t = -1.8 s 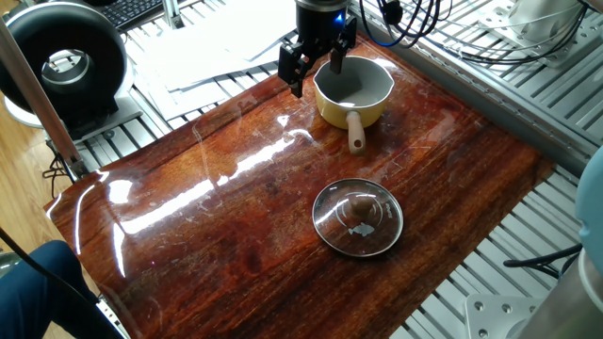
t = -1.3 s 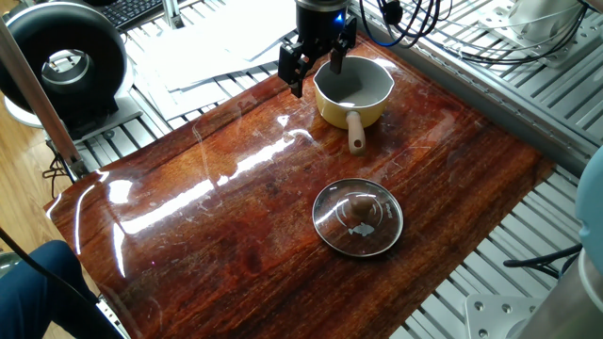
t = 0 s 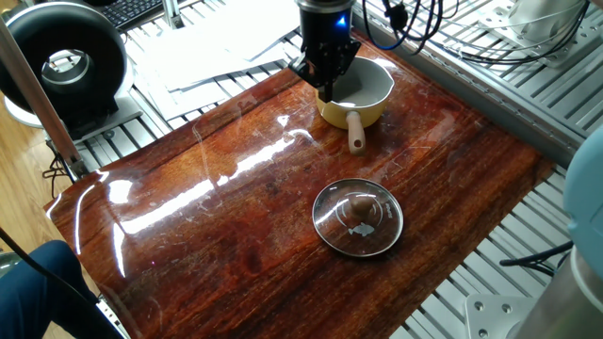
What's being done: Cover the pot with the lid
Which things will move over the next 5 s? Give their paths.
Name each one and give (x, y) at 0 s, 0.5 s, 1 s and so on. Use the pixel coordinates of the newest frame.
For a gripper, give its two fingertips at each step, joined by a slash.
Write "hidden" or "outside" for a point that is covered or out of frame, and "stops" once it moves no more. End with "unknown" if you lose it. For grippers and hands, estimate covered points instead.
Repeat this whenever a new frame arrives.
gripper: (325, 98)/(325, 98) (323, 102)/(323, 101) (323, 103)/(323, 103) (321, 104)/(321, 104) (315, 101)/(316, 100) (312, 106)/(312, 106) (312, 131)/(312, 131) (313, 155)/(313, 155) (316, 156)/(317, 156) (320, 160)/(321, 160) (326, 175)/(343, 162)

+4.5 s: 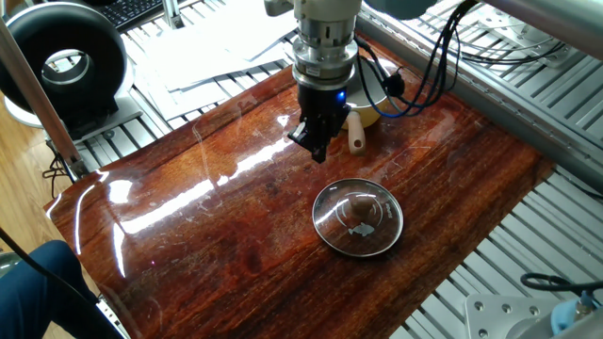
glass lid with wooden knob: (358, 217) (358, 217) (358, 217) (358, 217) (358, 217) (359, 217) (359, 217) (356, 217) (352, 218) (348, 218) (346, 218)
gripper: (319, 159)/(319, 159) (326, 174)/(342, 162) (333, 183)/(350, 170) (342, 195)/(358, 181) (347, 205)/(362, 189) (350, 209)/(364, 192) (351, 209)/(363, 195) (356, 201)/(356, 201) (353, 199)/(354, 199) (351, 197)/(352, 196) (351, 194)/(351, 194)

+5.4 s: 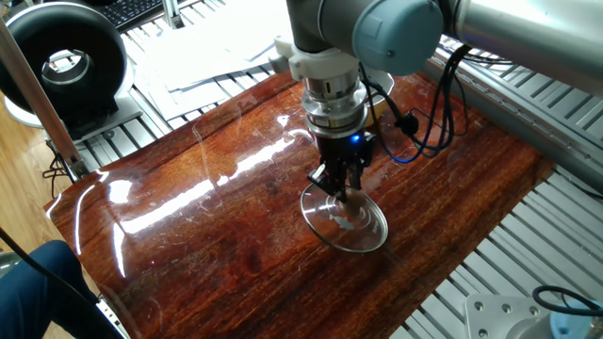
glass lid with wooden knob: (344, 217) (347, 217) (350, 217) (350, 217) (350, 217) (350, 217) (350, 217) (349, 215) (346, 211) (342, 205) (338, 200)
gripper: (349, 193)/(349, 193) (338, 193)/(339, 193) (326, 198)/(333, 192) (329, 196)/(336, 177) (329, 203)/(329, 185) (344, 207)/(337, 183) (352, 211)/(342, 187) (351, 208)/(344, 193) (346, 196)/(346, 195) (343, 182)/(342, 181) (338, 180)/(338, 180)

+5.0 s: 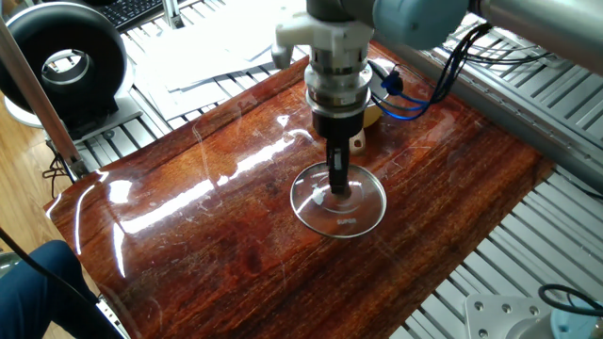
glass lid with wooden knob: (338, 200) (337, 204) (342, 203) (353, 201) (369, 200) (389, 196) (411, 185) (416, 176) (420, 167) (421, 161) (415, 166)
gripper: (338, 181)/(338, 180) (335, 184)/(335, 184) (339, 181)/(339, 181) (350, 178)/(350, 178) (364, 175)/(364, 175) (386, 172)/(386, 171) (402, 163)/(402, 162) (409, 154)/(409, 153) (413, 148)/(413, 147) (412, 141)/(411, 141) (404, 150)/(404, 150)

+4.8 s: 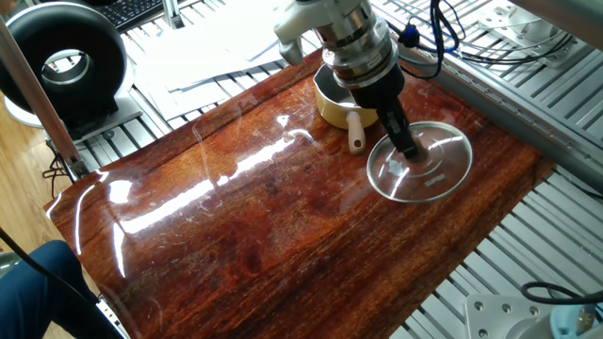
glass lid with wooden knob: (419, 162) (409, 172) (402, 174) (401, 169) (411, 147) (420, 126) (415, 103) (398, 94) (392, 103) (391, 112) (391, 114)
gripper: (409, 144)/(409, 144) (398, 154)/(398, 154) (392, 156)/(392, 156) (389, 155)/(389, 155) (398, 141)/(398, 141) (413, 110)/(413, 109) (411, 85)/(410, 85) (394, 80)/(394, 79) (389, 89)/(388, 89) (388, 96)/(388, 96) (388, 97)/(388, 96)

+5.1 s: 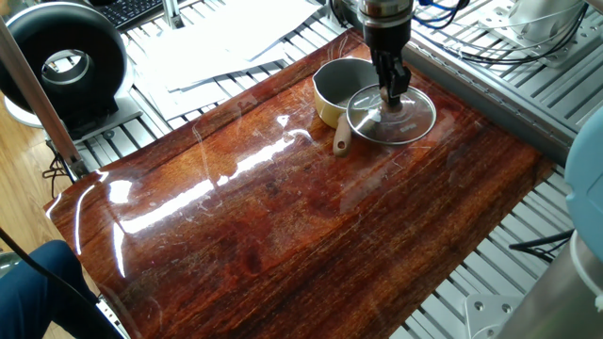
glass lid with wooden knob: (391, 114) (385, 112) (387, 105) (380, 98) (371, 94) (366, 93) (366, 98) (365, 100) (365, 94) (362, 87) (358, 82)
gripper: (387, 97)/(387, 96) (382, 96)/(382, 96) (385, 90)/(385, 89) (379, 81)/(378, 80) (367, 74)/(367, 74) (364, 76)/(364, 75) (366, 80)/(365, 80) (363, 83)/(363, 83) (364, 76)/(364, 76) (361, 67)/(360, 67) (358, 65)/(357, 64)

